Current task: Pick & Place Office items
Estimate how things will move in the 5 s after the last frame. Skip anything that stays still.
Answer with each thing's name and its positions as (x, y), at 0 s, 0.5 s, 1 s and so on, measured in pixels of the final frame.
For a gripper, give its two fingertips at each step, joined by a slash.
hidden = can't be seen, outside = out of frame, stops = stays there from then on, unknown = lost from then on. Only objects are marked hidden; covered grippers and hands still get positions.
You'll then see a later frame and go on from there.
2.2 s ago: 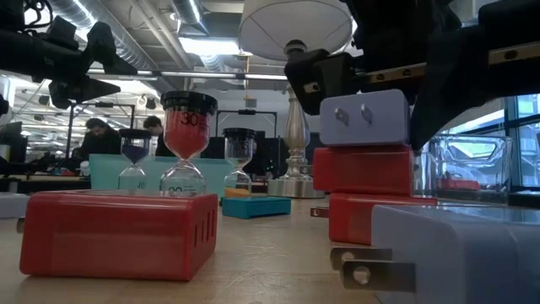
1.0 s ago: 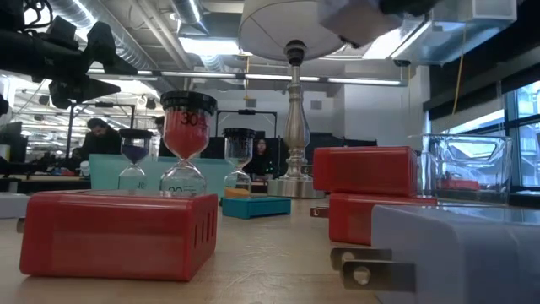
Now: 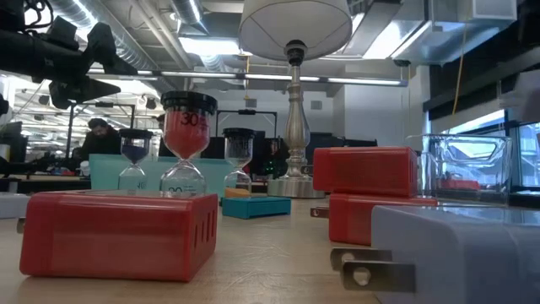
robot's right gripper: outside outside outside outside outside outside (509, 45)/(492, 73) (420, 41)/(417, 80) (445, 133)/(443, 163) (385, 74)/(392, 120) (362, 99)/(379, 151)

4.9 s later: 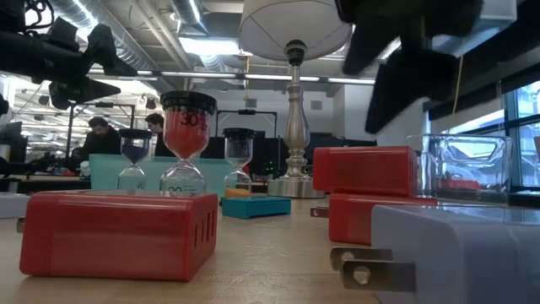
red wall charger: (364, 171) (364, 171) (364, 171) (364, 171) (361, 171) (370, 152) (401, 78) hidden hidden hidden hidden
robot's right gripper: (356, 90)/(375, 144) (366, 134)/(381, 175) (366, 169)/(378, 199) (357, 190)/(368, 204) (354, 190)/(364, 200) (354, 176)/(361, 186) (381, 76)/(387, 94) (475, 46)/(481, 63) outside outside outside

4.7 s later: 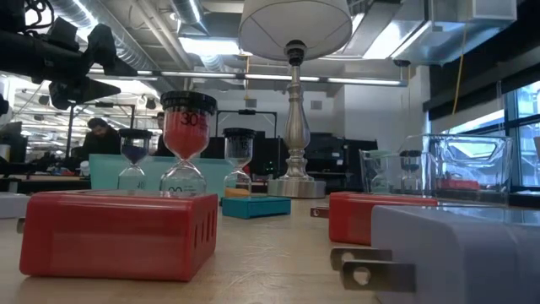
robot's right gripper: outside outside outside outside outside outside outside outside/(513, 44) (529, 23)/(472, 102) (432, 59)/(405, 155) (380, 112)/(365, 155)

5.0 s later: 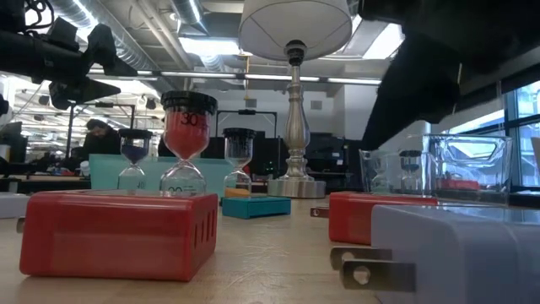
red wall charger: (381, 220) (381, 220) (381, 220) (381, 219) (385, 157) (440, 46) (512, 19) hidden hidden hidden hidden
robot's right gripper: (380, 112)/(365, 155) (369, 213)/(356, 212) (376, 250)/(357, 232) (374, 249)/(356, 232) (383, 180)/(363, 188) (434, 6)/(415, 36) outside outside outside outside outside

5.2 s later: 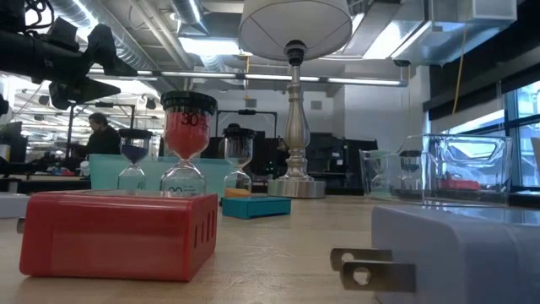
robot's left gripper: (122, 90)/(138, 74) (122, 90)/(138, 74) (122, 90)/(138, 75) (124, 94)/(136, 69) (135, 91)/(142, 61) (145, 78)/(145, 44) (169, 39)/(169, 4) (241, 20)/outside (268, 49)/(269, 25) (239, 101)/(229, 92) (238, 133)/(230, 139)
robot's right gripper: outside outside outside outside outside outside/(415, 2) (385, 8)/(401, 23) (383, 15)/(398, 26) (382, 16)/(398, 27) (370, 14)/(393, 31) (369, 16)/(392, 33)

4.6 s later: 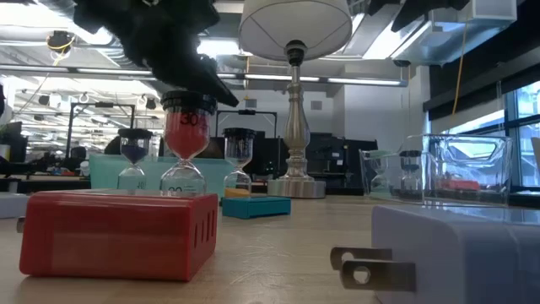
hourglass with orange sand: (238, 167) (237, 167) (236, 167) (235, 167) (259, 140) (288, 107) (345, 129) (351, 163) (351, 171) stops
robot's left gripper: (237, 105)/(228, 100) (241, 135)/(236, 142) (247, 133)/(242, 136) (243, 138)/(241, 137) (242, 138)/(241, 136) (276, 82)/(283, 77) (341, 106)/(355, 102) (345, 145)/(360, 144) (346, 144)/(362, 141) (329, 101)/(346, 91) (185, 42)/(180, 26)

